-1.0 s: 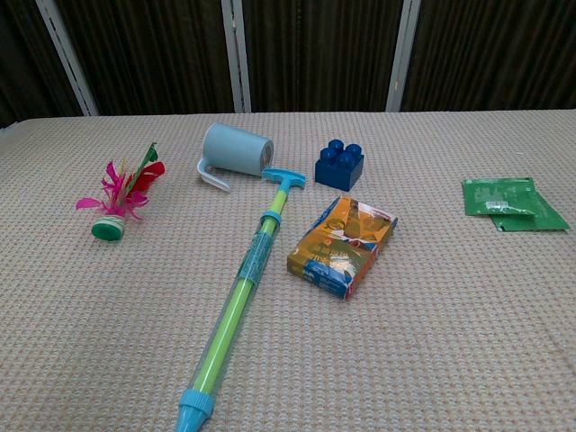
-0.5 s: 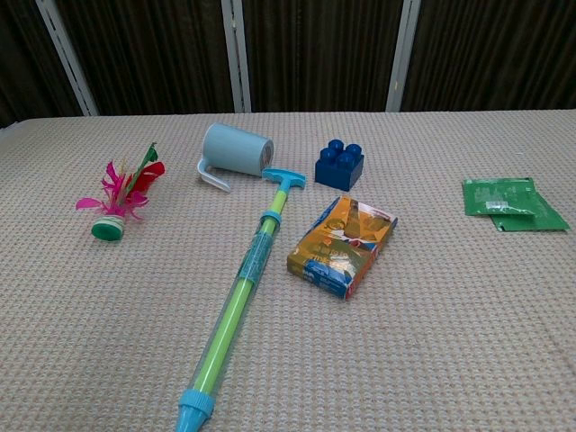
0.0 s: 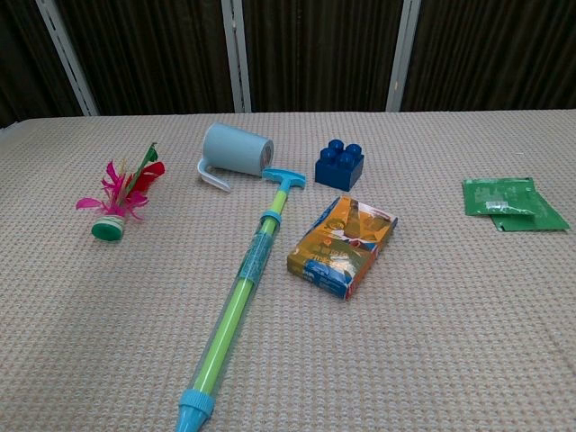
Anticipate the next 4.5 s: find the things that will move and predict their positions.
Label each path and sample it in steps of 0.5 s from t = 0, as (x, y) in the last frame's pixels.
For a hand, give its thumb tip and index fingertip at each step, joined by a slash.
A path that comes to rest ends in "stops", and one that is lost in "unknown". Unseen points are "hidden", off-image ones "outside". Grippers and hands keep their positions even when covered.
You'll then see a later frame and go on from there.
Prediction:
colorful feather shuttlecock: (121, 195) (121, 195) (121, 195) (121, 195) (119, 194) (121, 176) (149, 144) (142, 159) (145, 183) (145, 183)
five-fingered robot hand: outside (69, 168)/(83, 137) (86, 181)/(102, 150) (104, 189)/(126, 159) (101, 191)/(119, 175) (102, 166)/(112, 154) (123, 126)/(131, 113) (116, 139)/(125, 129) (122, 166)/(133, 153) outside

